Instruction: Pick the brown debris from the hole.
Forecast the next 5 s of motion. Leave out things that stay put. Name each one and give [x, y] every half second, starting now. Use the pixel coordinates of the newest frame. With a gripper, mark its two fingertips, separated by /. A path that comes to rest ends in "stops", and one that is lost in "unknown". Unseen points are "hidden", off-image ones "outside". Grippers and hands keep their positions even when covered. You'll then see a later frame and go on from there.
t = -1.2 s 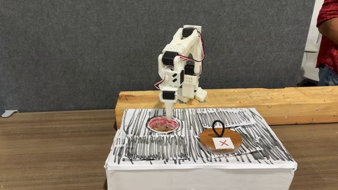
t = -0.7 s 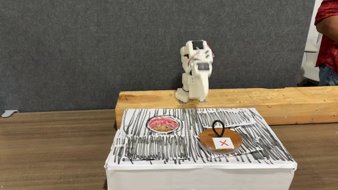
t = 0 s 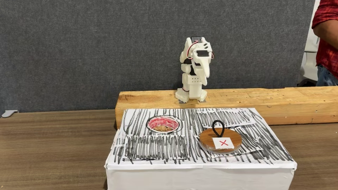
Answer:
white robot gripper: [208, 78]/[205, 85] [204, 102]/[203, 102] [192, 101]/[190, 99] [177, 94]/[174, 92] [162, 89]/[160, 86] [149, 94]/[155, 91] [153, 105]/[159, 98] [155, 113]/[161, 103] [155, 118]/[162, 106] [155, 123]/[163, 110] [157, 132]/[164, 119]

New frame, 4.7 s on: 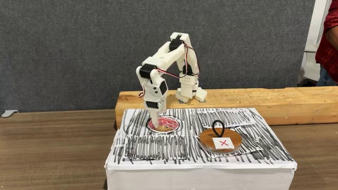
brown peanut: [163, 129] [164, 129] [164, 129] [164, 129] [162, 130] [162, 130] [160, 132] [161, 131] [159, 112] [187, 103] [207, 102]
white robot gripper: [157, 128]/[164, 114] [158, 134]/[165, 122] [158, 135]/[164, 124] [158, 136]/[164, 124] [157, 136]/[163, 125] [156, 136]/[162, 126] [157, 137]/[161, 130] [156, 135]/[160, 130] [154, 115]/[158, 111] [187, 108]/[187, 105] [204, 107]/[204, 103]

